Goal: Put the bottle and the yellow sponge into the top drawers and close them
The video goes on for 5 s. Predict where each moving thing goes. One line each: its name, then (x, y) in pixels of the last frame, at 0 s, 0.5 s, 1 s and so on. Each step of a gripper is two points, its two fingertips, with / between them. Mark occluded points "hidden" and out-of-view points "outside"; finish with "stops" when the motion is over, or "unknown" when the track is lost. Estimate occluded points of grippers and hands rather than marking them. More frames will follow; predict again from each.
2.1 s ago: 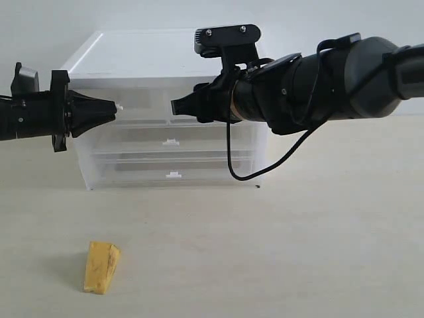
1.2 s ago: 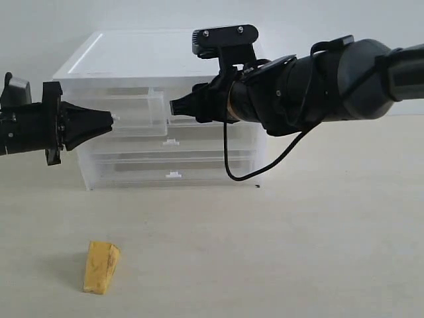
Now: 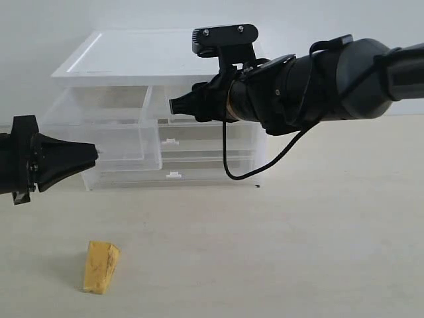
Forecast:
small clear plastic drawer: (104, 129) (103, 133) (101, 137) (100, 141) stops
robot's left gripper: (98, 157)/(99, 155) (100, 169)/(108, 146) (94, 212)/(106, 201) (93, 255)/(112, 252) (69, 269)/(90, 267) (80, 266)/(108, 267) (65, 260)/(97, 260) (68, 254)/(99, 254) (84, 261)/(116, 266) (83, 251)/(117, 253) (103, 260)/(123, 263)

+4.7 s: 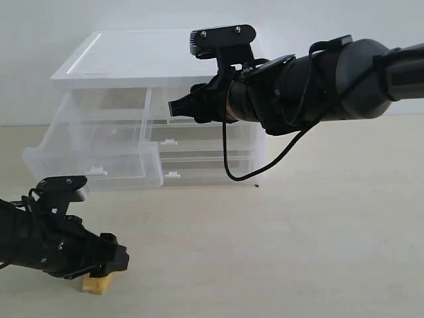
yellow sponge: (101, 266) (103, 269) (99, 251) (102, 175) (104, 121) (103, 149) (101, 152) (101, 152) (97, 148) (103, 119) (109, 120)
small clear plastic drawer: (99, 141) (99, 141) (99, 141) (98, 141) (97, 141) (96, 141) (95, 141) (95, 141) (91, 139) (100, 119) (103, 120)
robot's left gripper: (94, 260)/(127, 263) (102, 264)/(122, 268) (94, 238)/(114, 243) (93, 92)/(115, 95) (101, 105)/(120, 108) (90, 100)/(130, 105) (77, 92)/(118, 90) (68, 200)/(108, 202) (65, 173)/(105, 174) (69, 123)/(110, 122) (83, 112)/(121, 111)

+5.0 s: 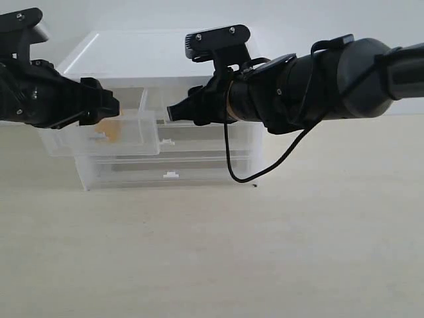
yellow sponge: (109, 120) (109, 120) (113, 110) (116, 102) stops
small clear plastic drawer: (103, 120) (103, 120) (110, 110) (115, 102) stops
robot's left gripper: (83, 112)/(121, 111) (87, 141)/(123, 142) (94, 141)/(129, 144) (106, 103)/(140, 105) (112, 101)/(144, 104) (111, 127)/(116, 128) (83, 164)/(85, 164) (71, 232)/(73, 233) (80, 245)/(82, 247) (48, 227)/(49, 229) outside
robot's right gripper: (190, 106)/(216, 98) (190, 106)/(216, 98) (189, 106)/(216, 98) (188, 107)/(215, 99) (188, 106)/(215, 98) (196, 123)/(222, 114) (256, 145)/(257, 145) (304, 181)/(304, 181) (316, 235)/(317, 235) stops

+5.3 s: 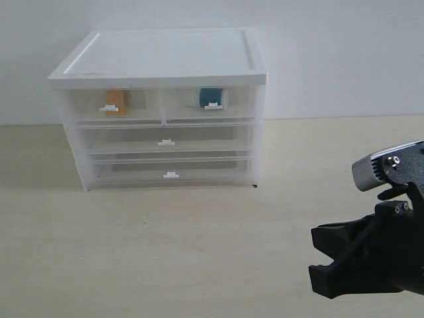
robot's right gripper: (316, 237)/(316, 237) (316, 237)/(316, 237) (316, 237)/(316, 237) (317, 236)/(317, 236) (317, 236)/(317, 236) (317, 236)/(317, 236) (317, 235)/(318, 235) (341, 185)/(341, 185) outside outside outside

